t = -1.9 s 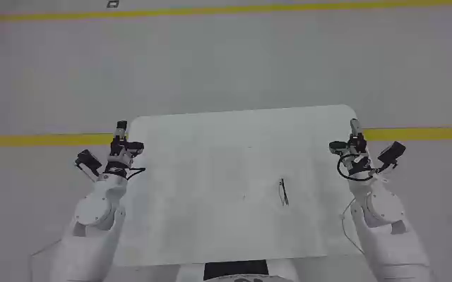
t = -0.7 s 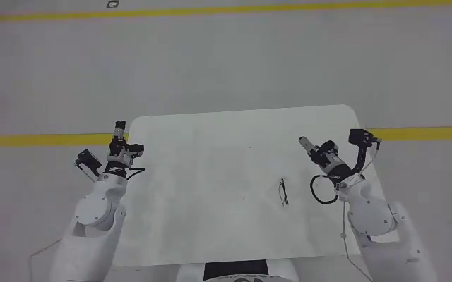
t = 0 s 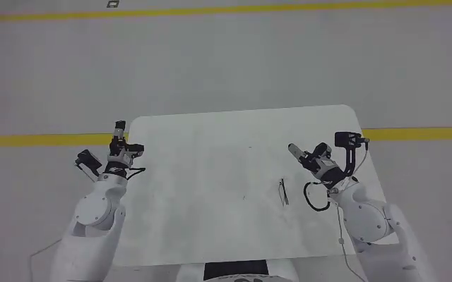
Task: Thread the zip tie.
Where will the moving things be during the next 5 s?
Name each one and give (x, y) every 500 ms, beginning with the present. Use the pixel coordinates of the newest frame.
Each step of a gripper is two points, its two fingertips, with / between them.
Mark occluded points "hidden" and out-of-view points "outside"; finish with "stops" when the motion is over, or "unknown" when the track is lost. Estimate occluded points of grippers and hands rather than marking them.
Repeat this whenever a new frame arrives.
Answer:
robot's right gripper: (287, 147)/(317, 149) (263, 174)/(305, 159) (262, 174)/(304, 159) (264, 184)/(303, 157) (264, 190)/(300, 161) (262, 202)/(295, 173) (261, 204)/(293, 174) (255, 201)/(287, 176) (255, 201)/(287, 176) (258, 205)/(292, 187) (257, 201)/(292, 185)

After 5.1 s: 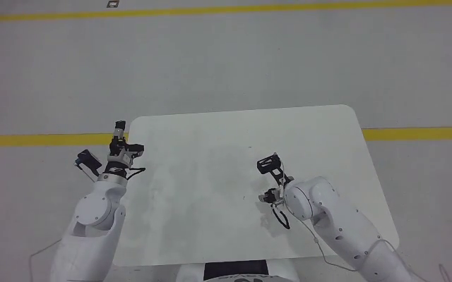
robot's right gripper: (257, 200)/(292, 185) (261, 197)/(297, 181) (262, 194)/(298, 178) (272, 190)/(293, 181) (276, 193)/(288, 187) (278, 195)/(283, 192) (275, 195)/(282, 192) (275, 194)/(282, 191) (275, 195)/(282, 193) (277, 194)/(279, 193) (280, 190)/(280, 190)

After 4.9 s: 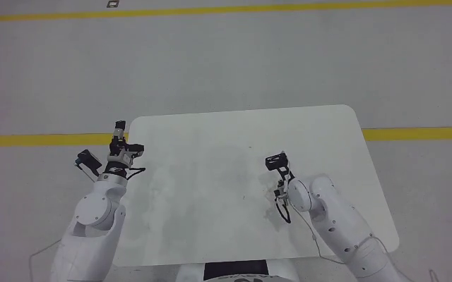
black zip tie: hidden hidden (274, 186) (275, 176) (276, 166) (276, 157) (272, 155) (264, 155) (260, 156) (253, 158) (247, 163)
robot's left gripper: (137, 148)/(120, 124) (137, 148)/(120, 124) (137, 148)/(120, 124) (137, 148)/(120, 124) (137, 148)/(120, 124) (179, 155)/(164, 131) (192, 165)/(175, 139) (204, 181)/(191, 154) (213, 187)/(211, 165) (218, 186)/(216, 164) (227, 180)/(224, 163)
robot's right gripper: (280, 191)/(280, 191) (277, 183)/(277, 183) (273, 181)/(273, 181) (273, 163)/(273, 163) (273, 163)/(273, 164) (277, 151)/(277, 151) (272, 150)/(272, 150) (266, 151)/(267, 151) (261, 152)/(261, 152) (255, 156)/(255, 156) (250, 161)/(250, 161)

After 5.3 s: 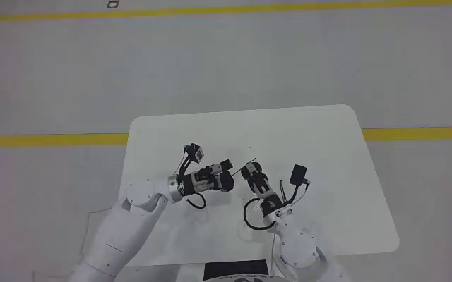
black zip tie: (244, 167) (244, 166) (244, 166) (242, 169) (242, 169) (241, 170) (233, 175) (223, 181) (216, 187) (220, 195) (217, 199)
robot's left gripper: (231, 182)/(228, 164) (232, 180)/(229, 165) (231, 179)/(230, 166) (235, 175)/(236, 169) (237, 175)/(237, 171) (238, 174)/(238, 174) (231, 179)/(231, 179) (229, 186)/(229, 186) (207, 192)/(207, 192) (214, 197)/(214, 197) (212, 203)/(212, 202)
robot's right gripper: (247, 163)/(247, 163) (247, 163)/(247, 163) (247, 162)/(247, 163) (246, 165)/(246, 165) (245, 166)/(245, 166) (244, 167)/(244, 167) (247, 158)/(254, 168) (248, 158)/(257, 171) (248, 164)/(242, 182) (249, 164)/(235, 188) (250, 176)/(231, 202)

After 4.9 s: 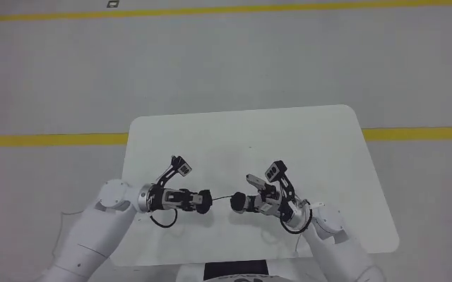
robot's left gripper: (211, 202)/(211, 202) (212, 203)/(212, 202) (212, 203)/(212, 202) (212, 203)/(212, 202) (212, 203)/(212, 202) (212, 207)/(202, 197) (212, 207)/(198, 194) (216, 207)/(203, 195) (220, 206)/(208, 195) (220, 205)/(208, 193) (221, 203)/(212, 192)
robot's right gripper: (250, 176)/(231, 203) (249, 181)/(232, 201) (232, 194)/(228, 199) (230, 197)/(230, 198) (230, 196)/(230, 196) (234, 192)/(234, 192) (232, 192)/(231, 192) (225, 196)/(225, 196) (224, 192)/(224, 192) stops

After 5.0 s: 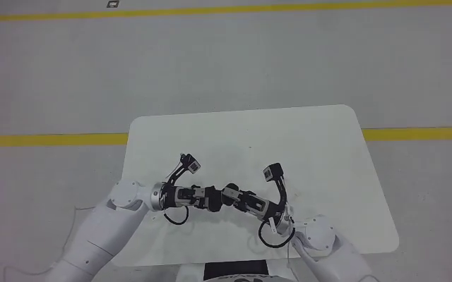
black zip tie: (215, 192) (216, 194) (216, 195) (215, 195) (215, 196) (215, 196) (213, 198) (207, 207) stops
robot's left gripper: (221, 203)/(212, 192) (222, 201)/(220, 196) (222, 199)/(221, 197) (221, 196)/(221, 196) (221, 196)/(221, 196) (221, 197)/(221, 197) (220, 198)/(220, 198) (212, 208)/(212, 208) stops
robot's right gripper: (222, 191)/(222, 191) (222, 196)/(222, 196) (224, 195)/(224, 195) (223, 197)/(223, 197) (221, 199)/(221, 199) (222, 198)/(222, 198) (224, 195)/(224, 198) (233, 198)/(229, 205) (226, 205)/(224, 212) (226, 200)/(224, 208) (217, 206)/(217, 208)

